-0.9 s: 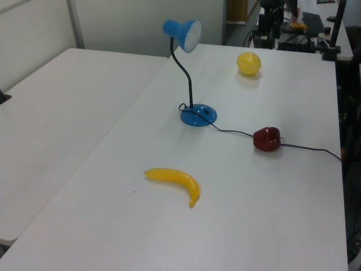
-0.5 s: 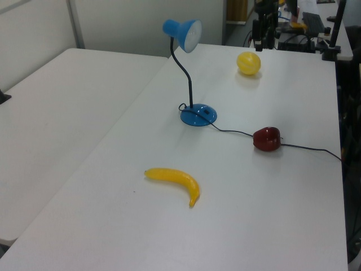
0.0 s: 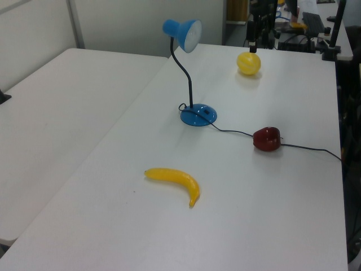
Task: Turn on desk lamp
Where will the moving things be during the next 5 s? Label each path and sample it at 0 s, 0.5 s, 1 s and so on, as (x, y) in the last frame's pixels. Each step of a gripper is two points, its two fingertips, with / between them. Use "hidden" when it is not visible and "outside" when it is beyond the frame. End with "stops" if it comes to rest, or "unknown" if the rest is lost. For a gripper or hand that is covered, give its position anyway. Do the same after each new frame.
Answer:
gripper: (264, 45)/(253, 52) (258, 44)/(247, 50) (240, 54)/(240, 54) (220, 73)/(220, 73) (211, 93)/(211, 93) (210, 104)/(210, 104) (208, 111)/(208, 112) (207, 111)/(206, 111) (205, 110)/(204, 110) (203, 110)/(203, 110) (203, 103)/(203, 103)

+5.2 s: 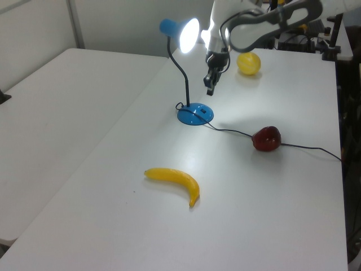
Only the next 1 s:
gripper: (211, 94)/(211, 94) (245, 73)/(243, 75) (260, 60)/(251, 70)

